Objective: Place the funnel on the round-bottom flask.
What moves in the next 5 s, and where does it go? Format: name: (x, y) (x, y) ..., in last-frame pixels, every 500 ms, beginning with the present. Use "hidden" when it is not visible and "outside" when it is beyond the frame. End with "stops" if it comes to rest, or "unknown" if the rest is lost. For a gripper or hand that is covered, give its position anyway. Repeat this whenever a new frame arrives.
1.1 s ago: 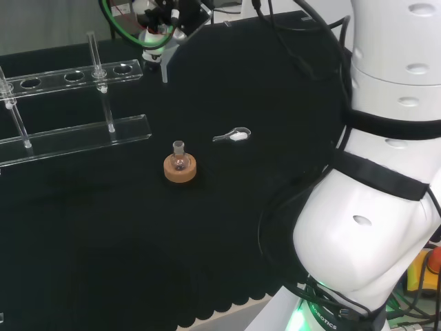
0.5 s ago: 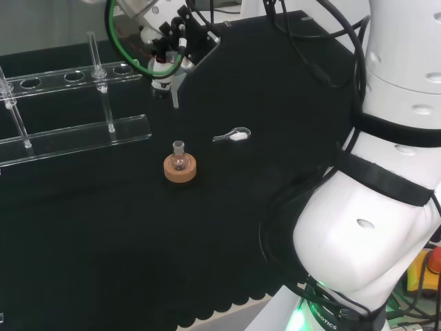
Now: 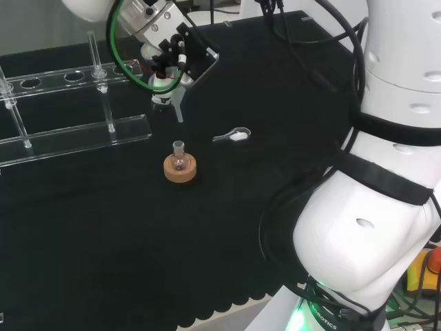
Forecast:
translucent plastic funnel: (174, 92) (173, 99) (173, 105) (173, 108) (173, 110) (174, 112) (172, 115) (173, 117) (174, 118) stops
robot's hand: (166, 94) (166, 99) (166, 108) (165, 113) (167, 113) (166, 113) (164, 115) (164, 119) (165, 119) (164, 118) (166, 122)

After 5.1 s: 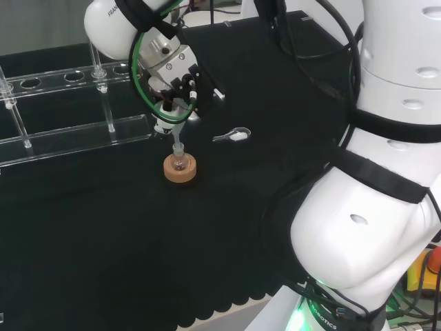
translucent plastic funnel: (175, 121) (174, 119) (175, 120) (176, 121) (177, 123) (177, 124) (178, 126) (179, 127) stops
robot's hand: (166, 122) (165, 120) (166, 121) (167, 122) (167, 123) (169, 125) (169, 125) (170, 126) (168, 123) (162, 106) (171, 81)

